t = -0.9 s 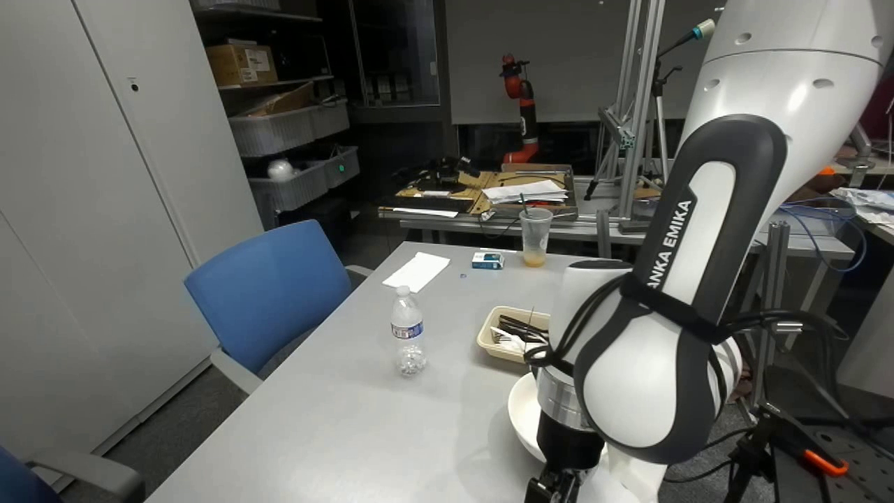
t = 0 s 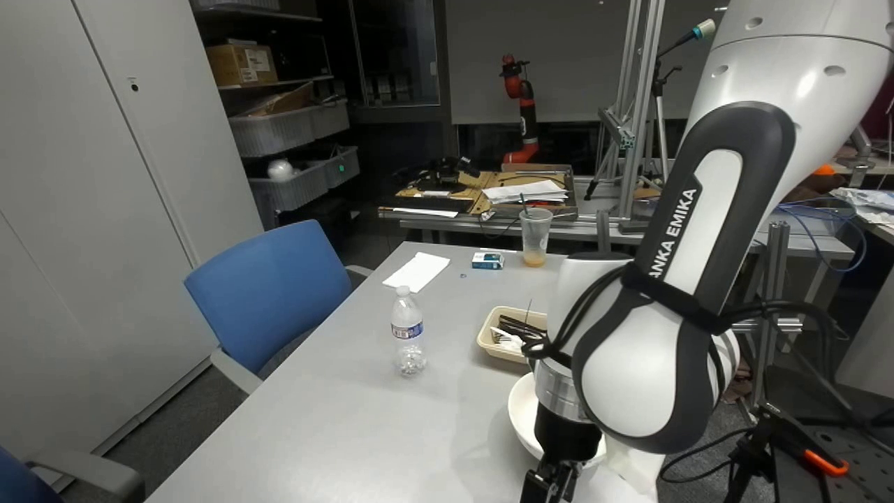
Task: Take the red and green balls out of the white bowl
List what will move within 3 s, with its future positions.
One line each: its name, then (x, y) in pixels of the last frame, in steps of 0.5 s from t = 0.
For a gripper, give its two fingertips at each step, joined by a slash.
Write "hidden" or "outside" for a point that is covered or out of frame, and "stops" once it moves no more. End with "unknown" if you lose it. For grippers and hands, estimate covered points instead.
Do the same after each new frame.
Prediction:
gripper: (563, 498)/outside (550, 490)/outside (542, 446)/outside (557, 387)/(542, 446) (557, 370)/(540, 429) stops

